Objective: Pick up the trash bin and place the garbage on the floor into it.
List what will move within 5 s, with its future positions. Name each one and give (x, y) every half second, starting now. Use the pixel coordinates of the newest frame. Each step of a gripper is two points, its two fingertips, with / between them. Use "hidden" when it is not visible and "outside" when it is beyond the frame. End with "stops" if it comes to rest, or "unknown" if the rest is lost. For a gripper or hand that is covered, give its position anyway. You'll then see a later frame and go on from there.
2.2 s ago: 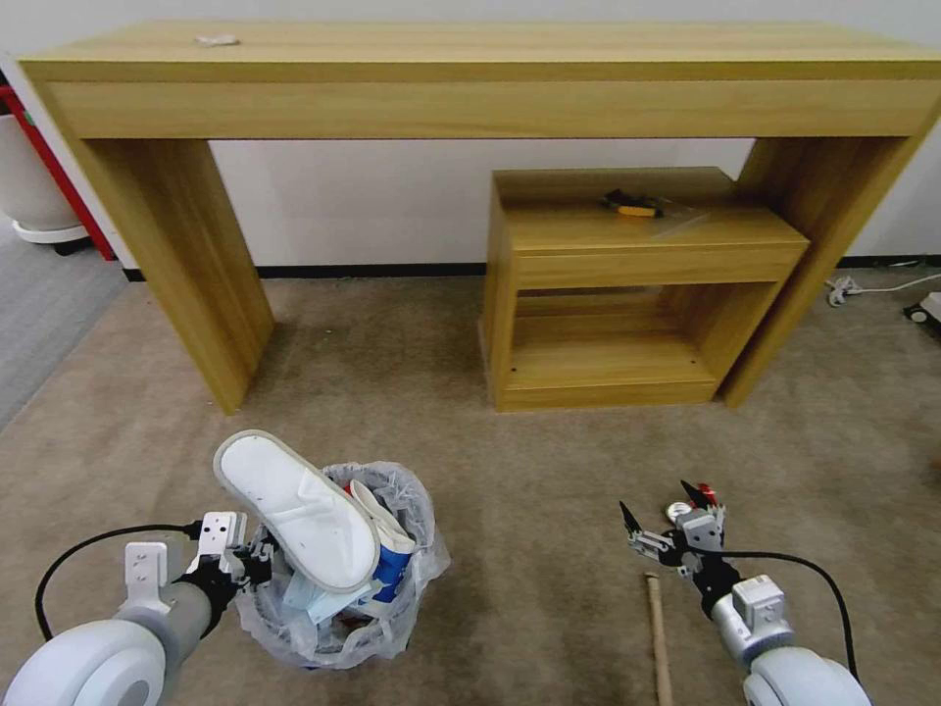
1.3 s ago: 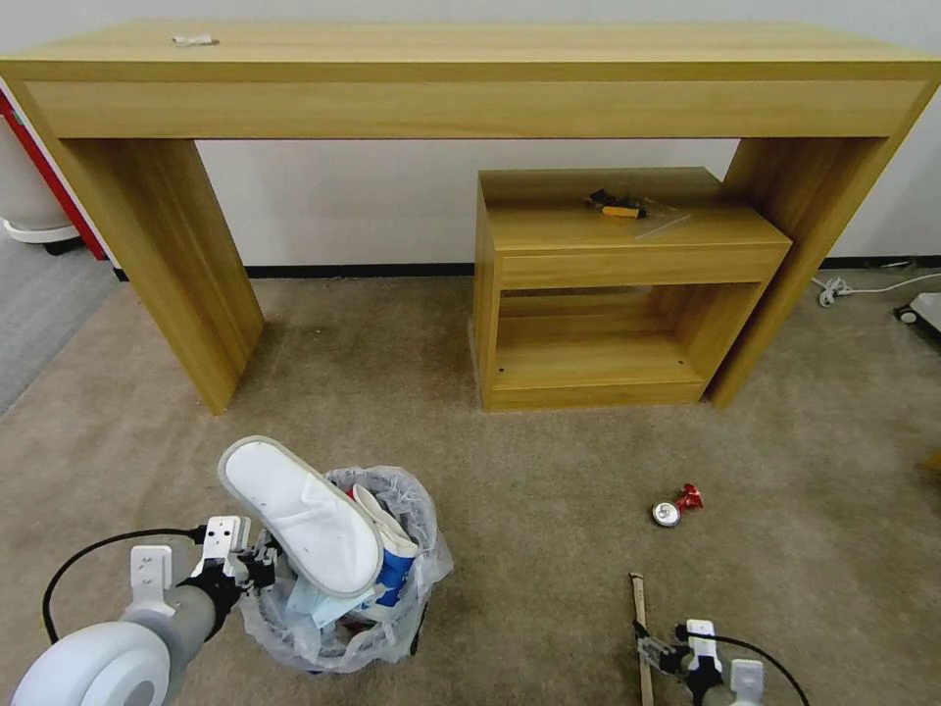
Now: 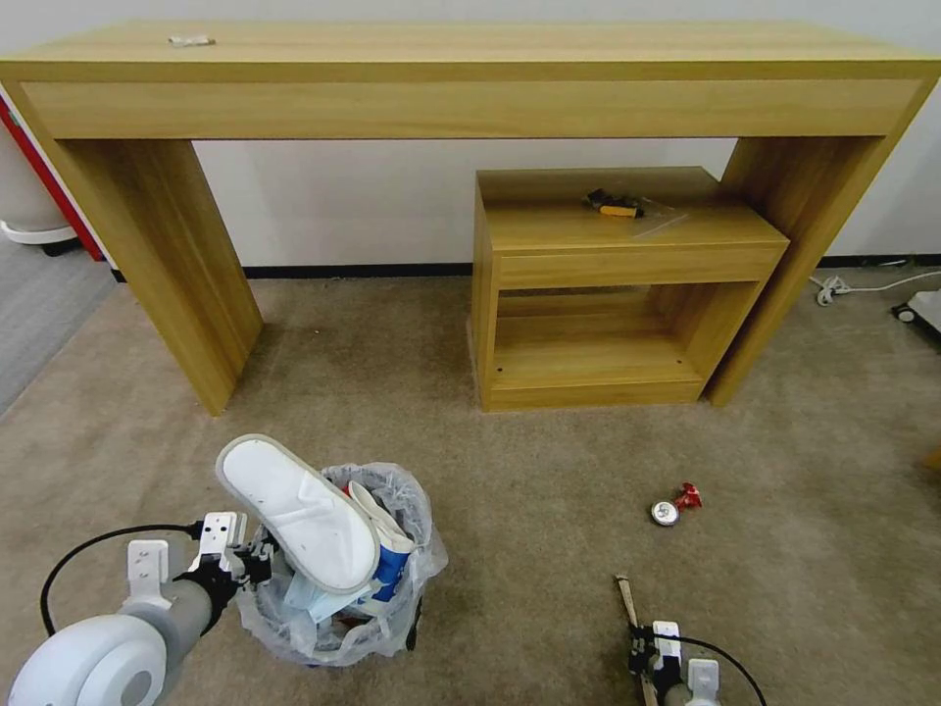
trash bin with plastic liner: (340, 565) (348, 562) (356, 558) (363, 556) (363, 554) (363, 551) (363, 550) (370, 556) (373, 564) (373, 569) (370, 574)
wooden stick: (640, 652) (538, 595) (436, 538) (354, 494) (354, 503) (350, 506) (347, 506) (353, 514) (351, 525) (351, 531) (348, 538)
crushed red can: (676, 506) (676, 506) (676, 506) (676, 506) (676, 506) (676, 506) (676, 506) (660, 505) (600, 504) (532, 503) (540, 503)
white slipper: (298, 513) (309, 510) (319, 507) (328, 504) (328, 502) (325, 499) (321, 498) (327, 504) (329, 511) (329, 516) (328, 521)
robot's left gripper: (281, 537)/(281, 537) (286, 534)/(286, 534) (307, 527)/(307, 527) (313, 527)/(313, 527) (312, 523)/(312, 523) (307, 521)/(307, 521) (305, 522)/(305, 522) (311, 527)/(311, 527) (312, 534)/(313, 534) (310, 538)/(310, 538) (309, 543)/(309, 543)
robot's right gripper: (632, 628)/(632, 628) (579, 433)/(579, 433) (367, 452)/(367, 452) (325, 473)/(325, 474) (339, 466)/(328, 478) (375, 436)/(335, 475) (515, 395)/(463, 425) (627, 440)/(572, 464) (684, 461)/(625, 480) (683, 498)/(630, 505) (603, 501)/(558, 511)

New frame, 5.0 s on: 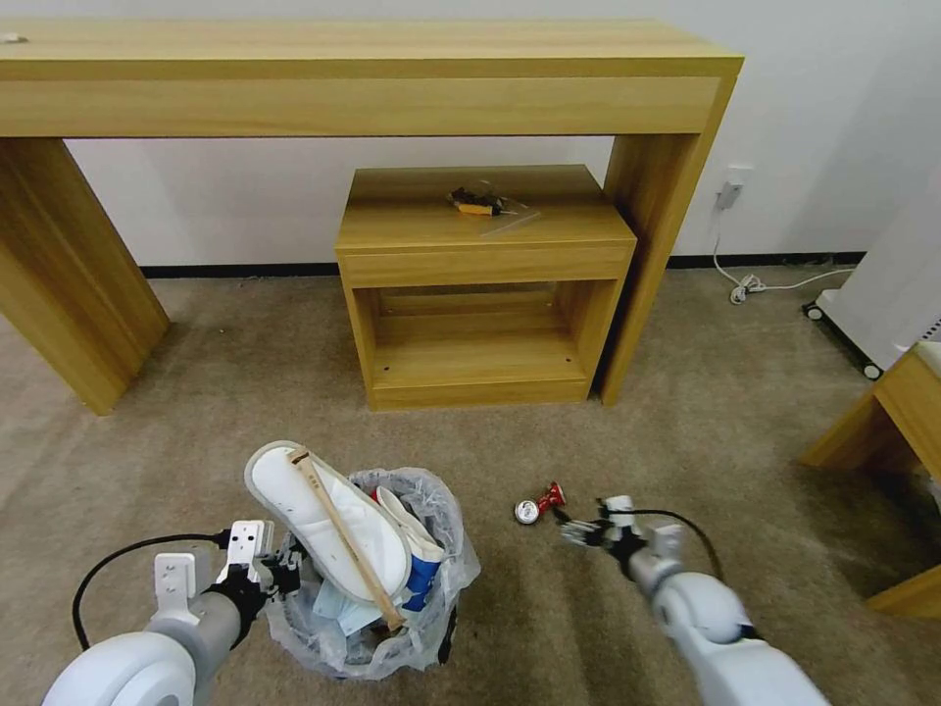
robot's right gripper: (603, 501)/(558, 511) (562, 512)/(515, 510) (558, 512)/(513, 506) (546, 516)/(514, 511) (537, 516)/(528, 515) (550, 504)/(542, 504) (561, 496)/(526, 492) (557, 491)/(515, 473) (560, 499)/(523, 471) (562, 509)/(531, 482) (550, 503)/(539, 493)

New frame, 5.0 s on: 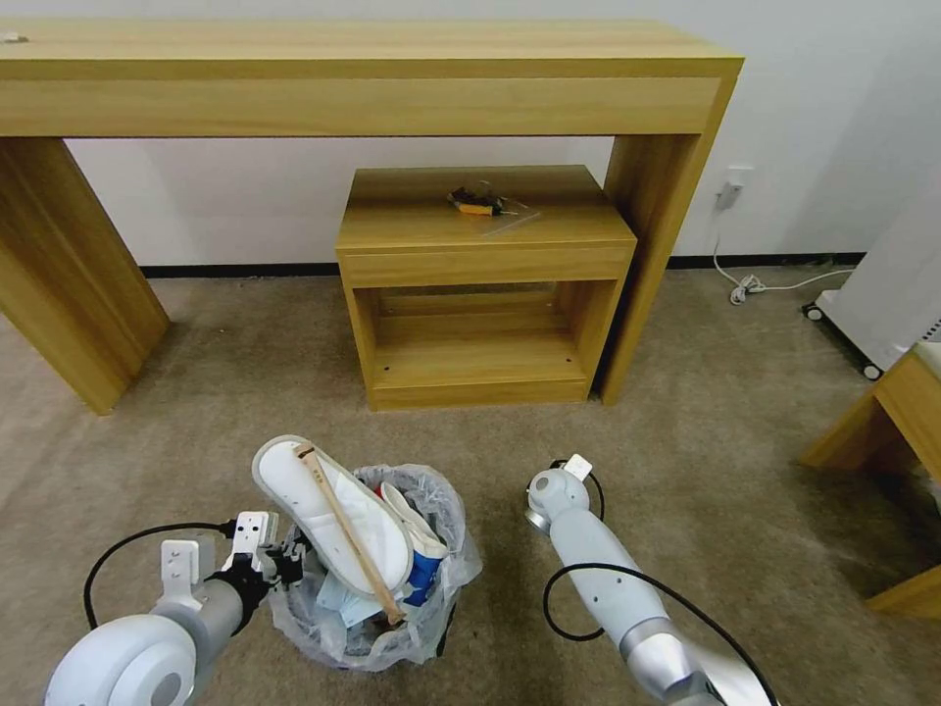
trash bin with plastic liner: (373, 568) (376, 566) (376, 565) (374, 561) (370, 550) (365, 543) (366, 543) (365, 544) (345, 549) (321, 555) (308, 555)
wooden stick: (351, 532) (354, 531) (353, 531) (351, 528) (347, 519) (342, 513) (343, 515) (343, 517) (320, 521) (291, 526) (275, 528)
crushed red can: hidden hidden (579, 393) (466, 382) (393, 436) (366, 476) (379, 480) (386, 478) (365, 484) (338, 491) (318, 490)
white slipper: (332, 515) (335, 513) (334, 513) (332, 508) (327, 500) (322, 495) (323, 496) (324, 498) (299, 506) (269, 516) (254, 522)
robot's left gripper: (313, 536)/(314, 536) (317, 534)/(318, 534) (316, 533)/(316, 533) (312, 531)/(313, 531) (306, 516)/(306, 516) (305, 515)/(305, 515) (305, 515)/(305, 515) (307, 518)/(307, 518) (301, 522)/(301, 522) (254, 545)/(254, 545) (239, 561)/(239, 561)
robot's right gripper: (550, 503)/(539, 493) (582, 497)/(574, 492) (572, 427)/(563, 427) (463, 405)/(456, 416) (390, 469)/(387, 482) (387, 496)/(383, 511) (394, 479)/(378, 533) (404, 444)/(375, 512) (526, 357)/(473, 395) (681, 415)/(620, 433) (705, 420)/(642, 435)

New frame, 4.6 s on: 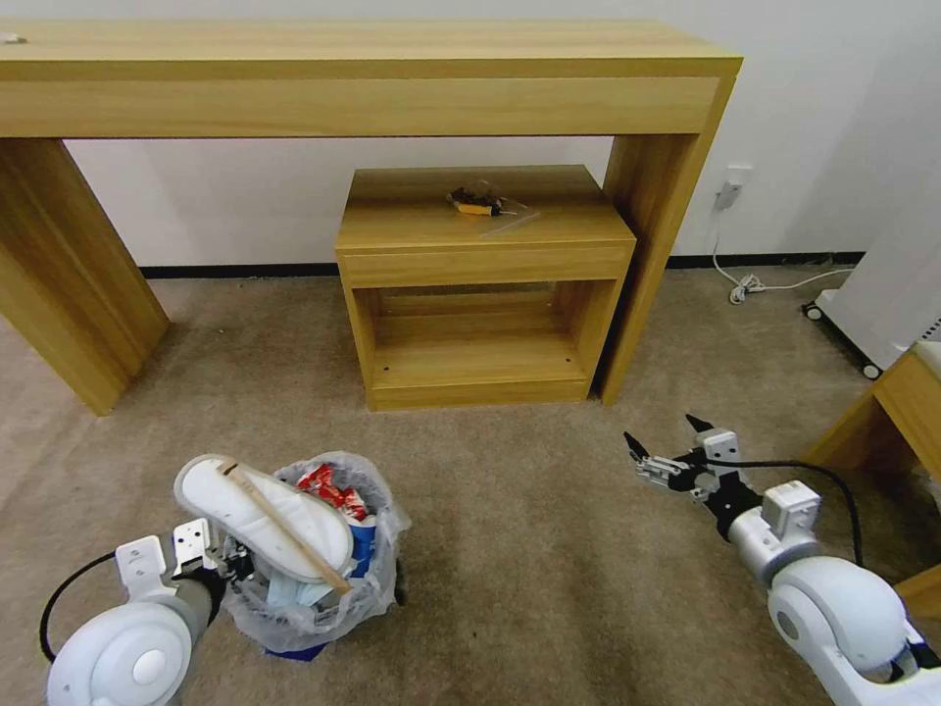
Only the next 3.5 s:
wooden stick: (285, 527) (272, 528) (270, 522) (274, 513) (278, 509) (269, 522) stops
crushed red can: (332, 493) (315, 490) stops
robot's left gripper: (243, 554)/(243, 554) (239, 560)/(239, 560) (231, 560)/(243, 553) (198, 559)/(247, 536) (172, 562)/(240, 530) (154, 565)/(225, 527) (111, 509)/(188, 503) (155, 511)/(239, 515)
robot's right gripper: (693, 420)/(631, 436) (704, 419)/(642, 433) (697, 420)/(635, 433) (683, 429)/(623, 441) (678, 430)/(618, 441) (683, 427)/(622, 437) (695, 405)/(629, 417) (750, 455)/(658, 468)

